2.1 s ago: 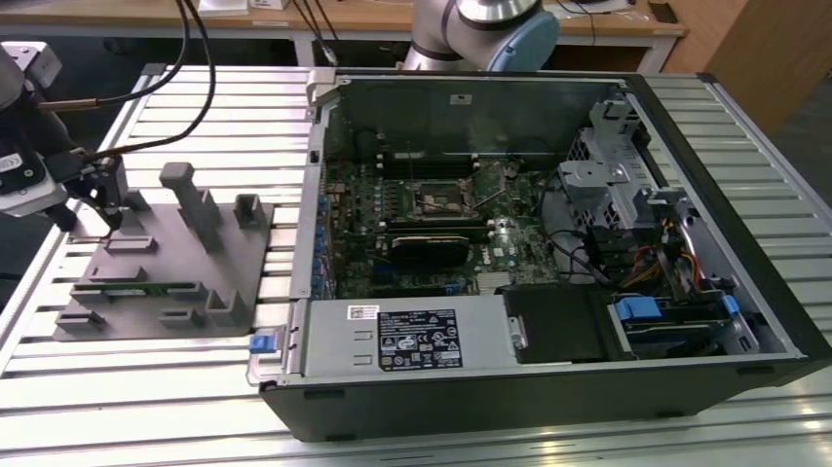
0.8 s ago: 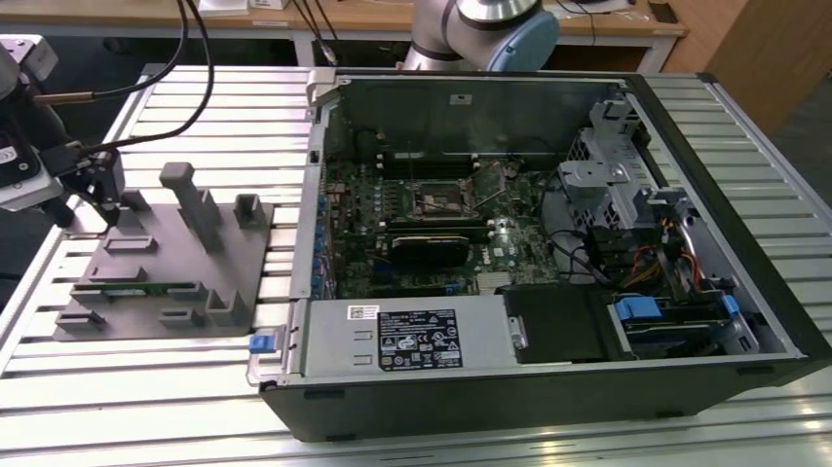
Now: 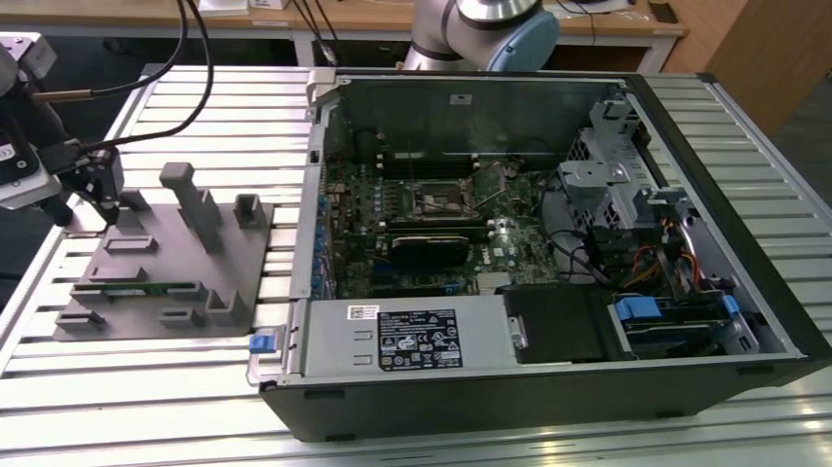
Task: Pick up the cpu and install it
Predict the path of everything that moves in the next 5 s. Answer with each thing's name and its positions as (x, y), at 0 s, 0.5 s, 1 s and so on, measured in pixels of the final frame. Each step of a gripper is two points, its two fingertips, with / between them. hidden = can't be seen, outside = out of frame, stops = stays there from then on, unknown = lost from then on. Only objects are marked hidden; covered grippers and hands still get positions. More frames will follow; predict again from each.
silver square CPU: (85, 218) (83, 217) (82, 215) (82, 214) (82, 214) (80, 212) (78, 210) (76, 208) stops
gripper: (124, 232)/(85, 234) (122, 230)/(83, 232) (121, 229)/(82, 231) (121, 228)/(82, 230) (121, 228)/(81, 230) (118, 224)/(78, 226) (117, 224)/(77, 226) (116, 222)/(76, 224) stops

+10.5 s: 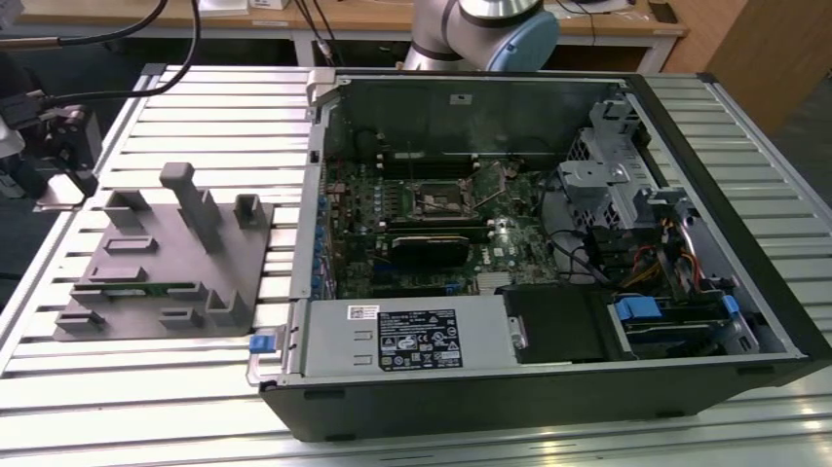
silver square CPU: (58, 192) (56, 189) (52, 186) (49, 182) (45, 177) (40, 172) (35, 166) (30, 160) (25, 155) (22, 149) (17, 142)
gripper: (103, 207)/(61, 209) (101, 204)/(58, 206) (98, 201)/(55, 203) (95, 198)/(52, 199) (91, 193)/(48, 195) (87, 189)/(43, 191) (83, 184)/(38, 185) (79, 178)/(33, 180) (75, 174)/(29, 175) (71, 169)/(25, 171) (67, 164)/(19, 165)

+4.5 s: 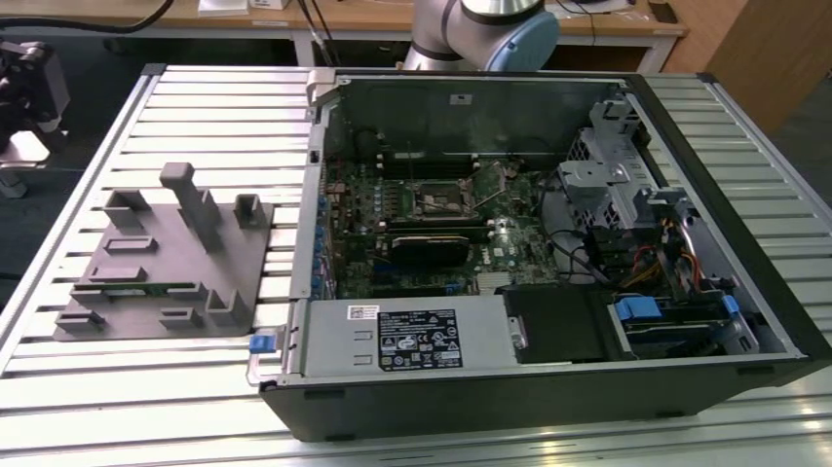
silver square CPU: (22, 149) (17, 142) (12, 135) (4, 125) (6, 120) (13, 119) (40, 118) (67, 117) (95, 117) (124, 116) (151, 115)
gripper: (71, 169)/(25, 171) (67, 164)/(19, 165) (61, 156)/(12, 158) (53, 147)/(4, 149) (50, 142)/outside (65, 141)/(15, 143) (89, 140)/(40, 142) (115, 139)/(66, 140) (140, 137)/(91, 139) (165, 136)/(117, 138) (189, 135)/(142, 137)

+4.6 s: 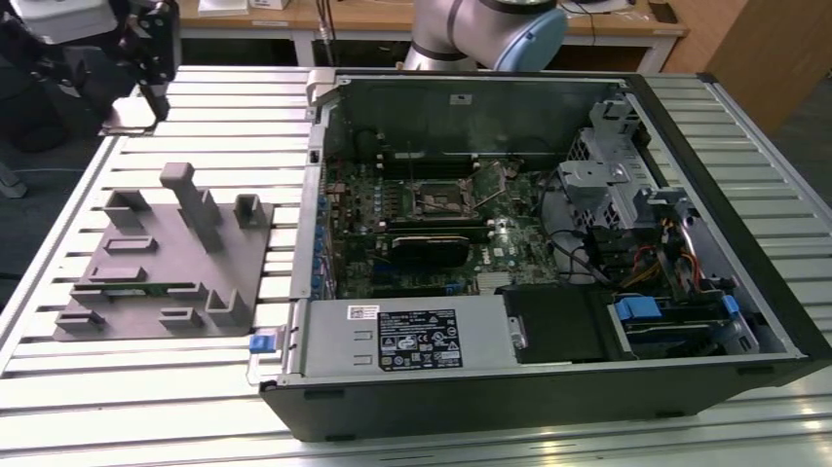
silver square CPU: (130, 115) (156, 115) (182, 114) (207, 114) (230, 114) (250, 114) (269, 113) (289, 113) (307, 113) (325, 112) (343, 112)
gripper: (170, 136)/(122, 137) (194, 135)/(147, 136) (218, 134)/(171, 135) (242, 133)/(196, 135) (263, 133)/(217, 134) (282, 132)/(237, 133) (300, 131)/(255, 133) (317, 131)/(272, 132) (334, 130)/(289, 132) (351, 130)/(307, 131) (368, 129)/(324, 130)

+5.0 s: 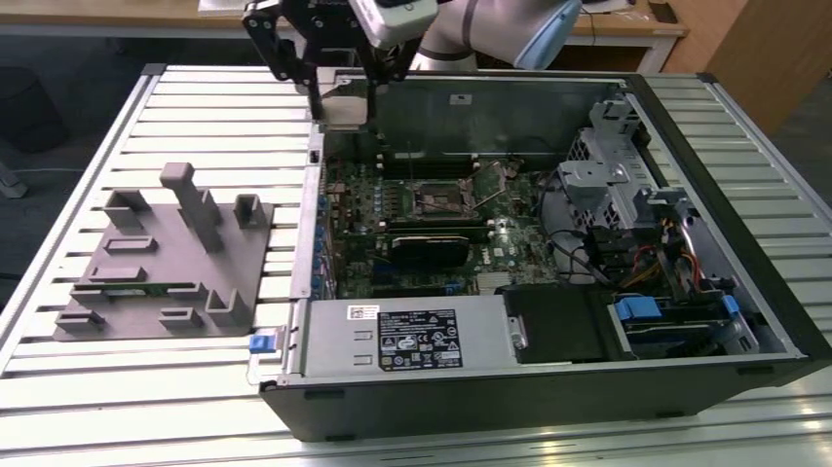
silver square CPU: (343, 112) (361, 112) (379, 112) (403, 112) (421, 110) (432, 106) (438, 99) (447, 93) (459, 92) stops
gripper: (368, 129)/(324, 130) (384, 129)/(340, 130) (400, 128)/(357, 129) (417, 128)/(374, 129) (445, 126)/(402, 128) (450, 120)/(408, 121) (452, 110)/(412, 111) (465, 106)/(425, 107) (479, 106)/(440, 106) stops

